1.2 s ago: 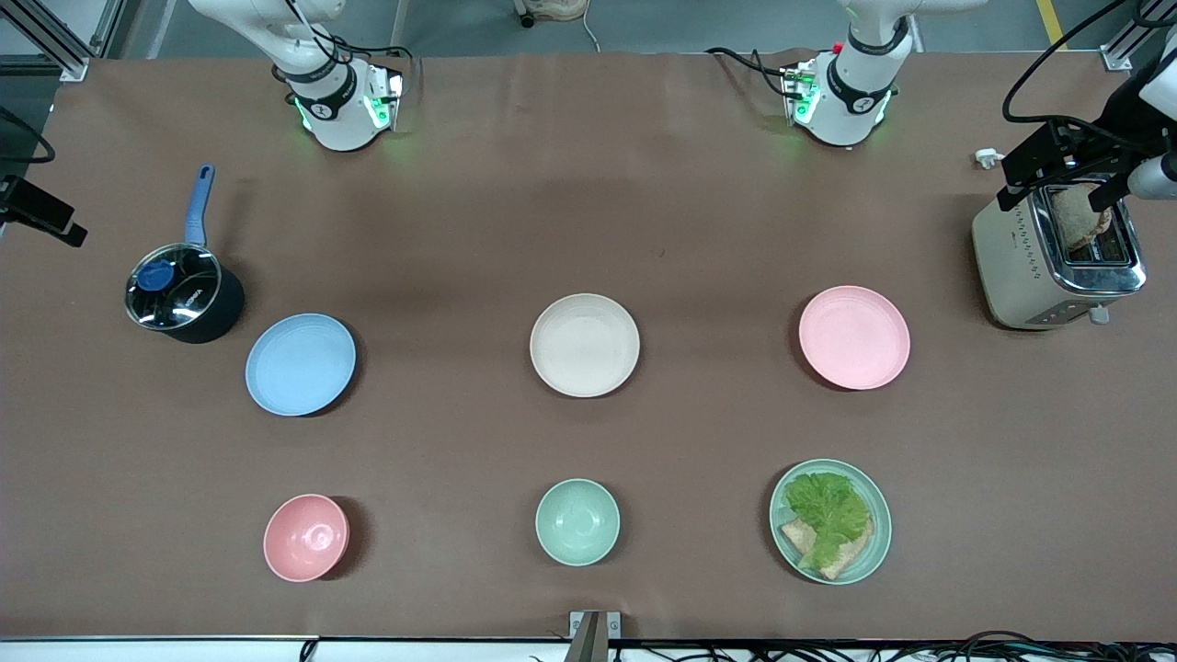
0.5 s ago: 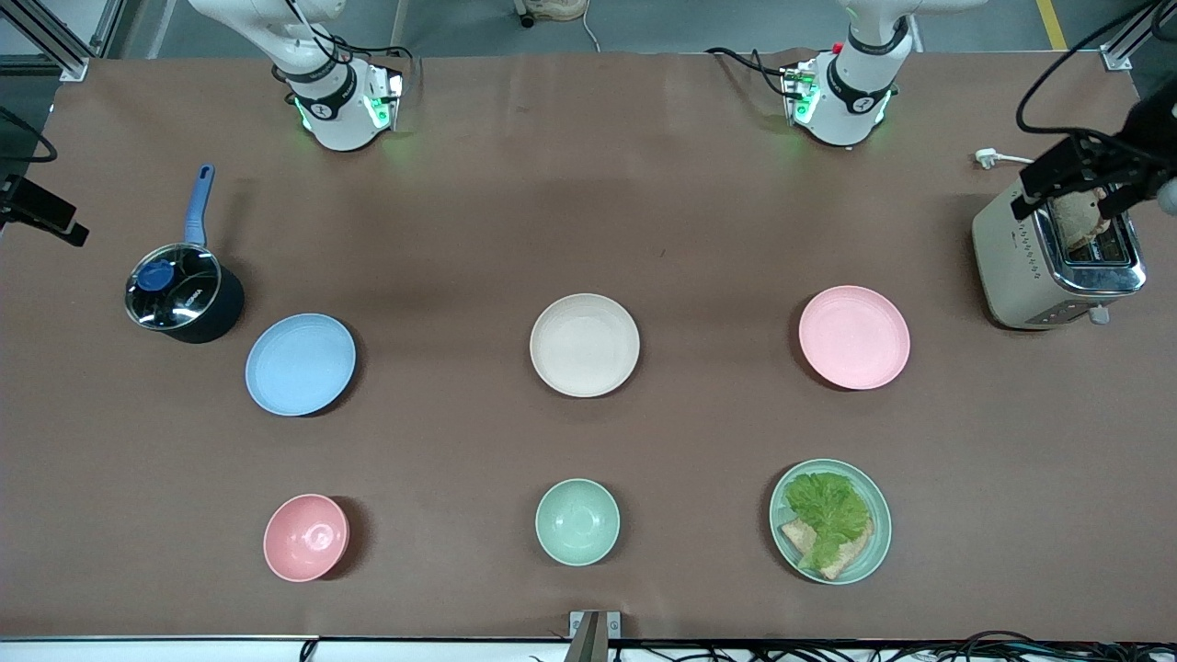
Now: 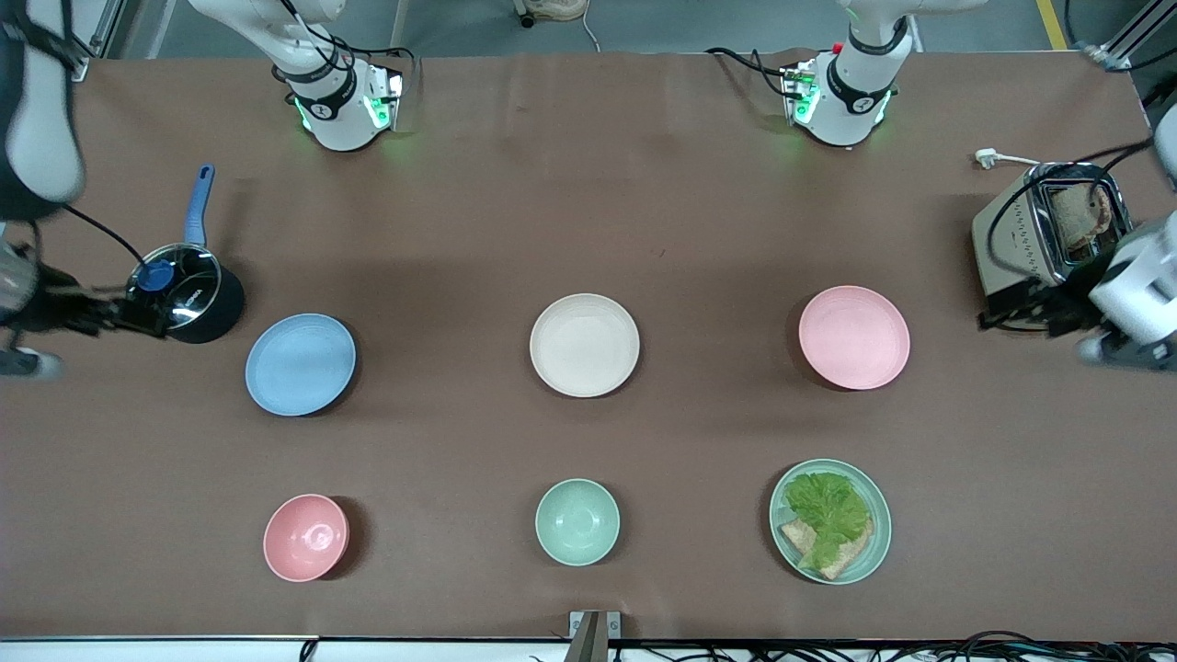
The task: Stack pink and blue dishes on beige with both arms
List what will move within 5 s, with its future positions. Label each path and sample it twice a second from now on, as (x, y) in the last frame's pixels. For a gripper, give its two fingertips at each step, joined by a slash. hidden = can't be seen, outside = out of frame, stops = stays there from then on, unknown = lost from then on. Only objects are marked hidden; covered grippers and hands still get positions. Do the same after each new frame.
pink plate: (853, 336) (853, 336) (853, 336) (852, 336) (846, 332) (793, 323) (660, 328) (593, 342) (585, 342) (585, 342) hidden
blue plate: (300, 364) (300, 364) (300, 364) (293, 364) (255, 365) (253, 369) (317, 381) (366, 392) (394, 391) (487, 364) (535, 352)
robot's left gripper: (986, 320)/(1049, 327) (912, 335)/(957, 347) (893, 339)/(927, 345) (895, 340)/(913, 343) (905, 346)/(907, 346) (859, 327)/(861, 328) (696, 336)/(698, 336) (633, 341)/(635, 341) (631, 333)/(637, 333) (629, 344)/(667, 346) (738, 333)/(796, 333)
robot's right gripper: (98, 327)/(161, 329) (186, 377)/(234, 373) (228, 369)/(263, 366) (254, 367)/(261, 367) (226, 368)/(228, 368) (185, 365)/(187, 365) (264, 370)/(267, 371) (318, 381)/(320, 382) (334, 377)/(336, 378) (428, 349)/(431, 350) (518, 328)/(520, 329)

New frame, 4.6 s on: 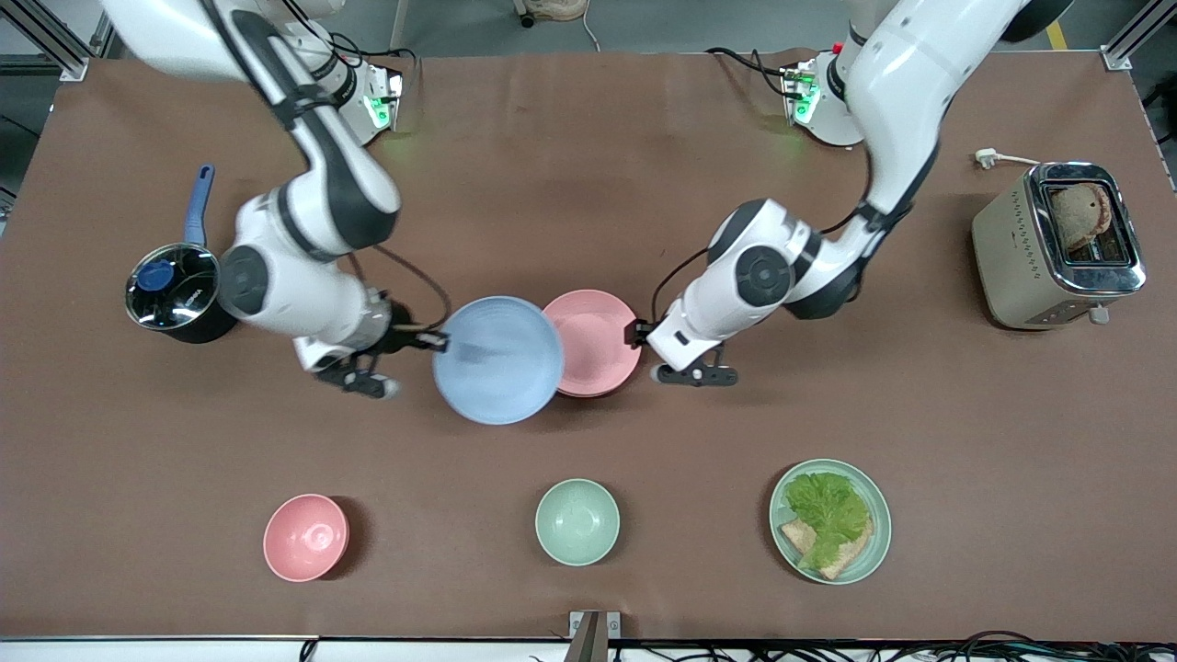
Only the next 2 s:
blue plate: (498, 360) (540, 351) (582, 342) stops
robot's left gripper: (633, 344)/(675, 347) (752, 331)/(812, 331) (893, 296)/(963, 299) (1028, 215)/(1114, 215) (1049, 182)/(1139, 183)
robot's right gripper: (442, 345)/(444, 345) (524, 327)/(526, 328) (533, 327)/(536, 328) (524, 328)/(535, 331) (379, 338)/(427, 350)

